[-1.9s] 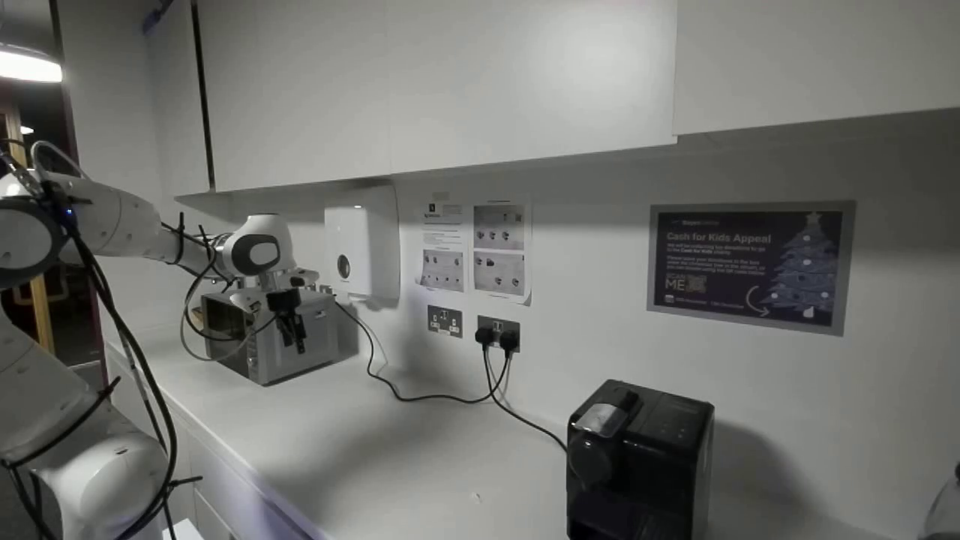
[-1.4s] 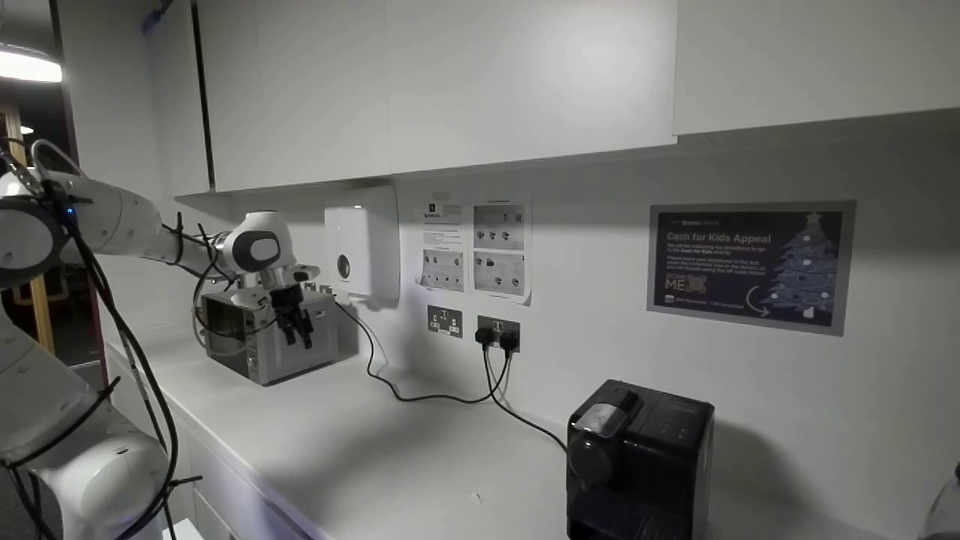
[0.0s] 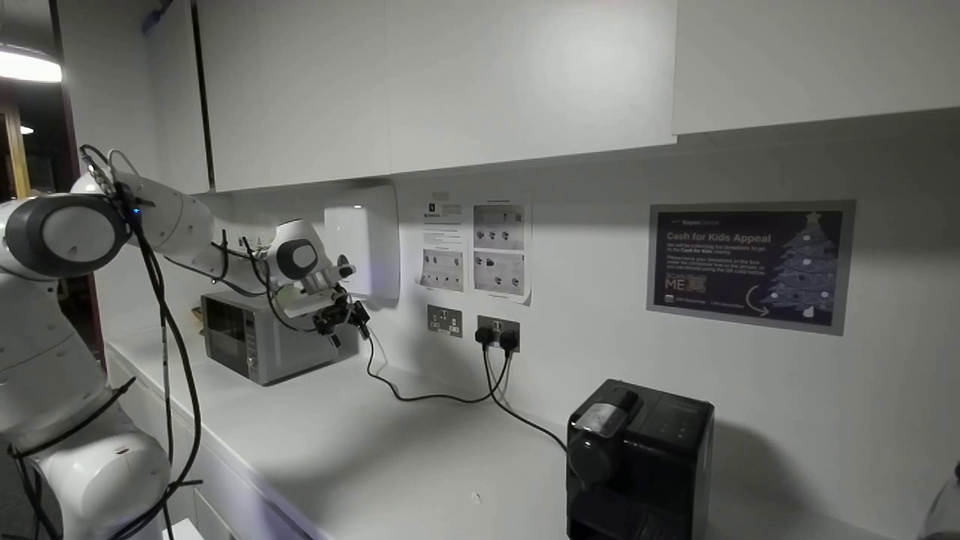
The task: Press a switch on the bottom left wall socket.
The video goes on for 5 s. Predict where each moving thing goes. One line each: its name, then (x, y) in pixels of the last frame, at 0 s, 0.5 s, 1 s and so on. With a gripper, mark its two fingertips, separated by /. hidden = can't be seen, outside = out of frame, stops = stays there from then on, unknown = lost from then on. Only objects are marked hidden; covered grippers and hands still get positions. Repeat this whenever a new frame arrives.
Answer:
gripper: (367, 338)/(341, 345) (386, 323)/(360, 337) (408, 316)/(385, 334) (425, 310)/(405, 332) (429, 309)/(411, 333) (428, 309)/(410, 333) (426, 307)/(411, 331) (433, 315)/(427, 325) (431, 326)/(431, 326) (431, 322)/(431, 322) (432, 317)/(432, 318)

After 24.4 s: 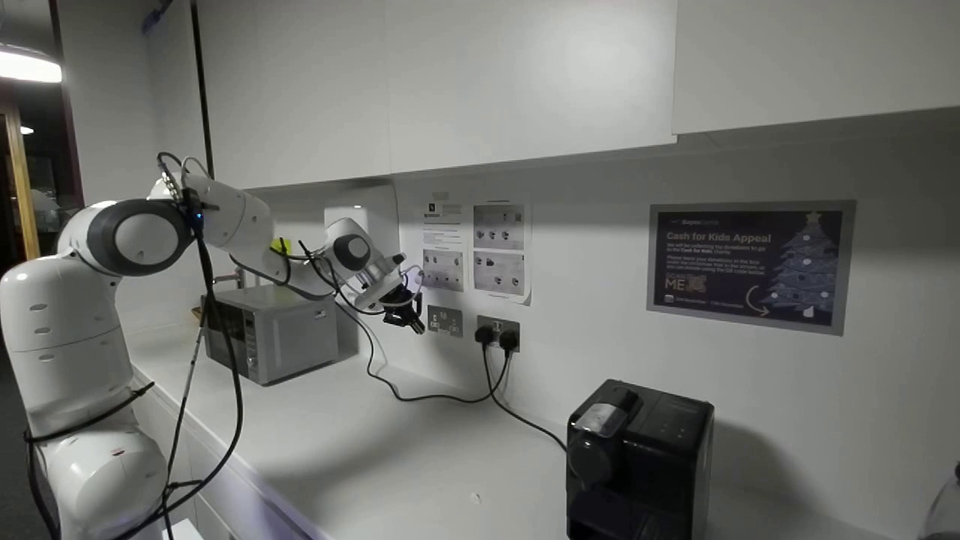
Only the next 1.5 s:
gripper: (424, 331)/(424, 332) (400, 355)/(400, 355) (391, 356)/(390, 356) (392, 356)/(392, 356)

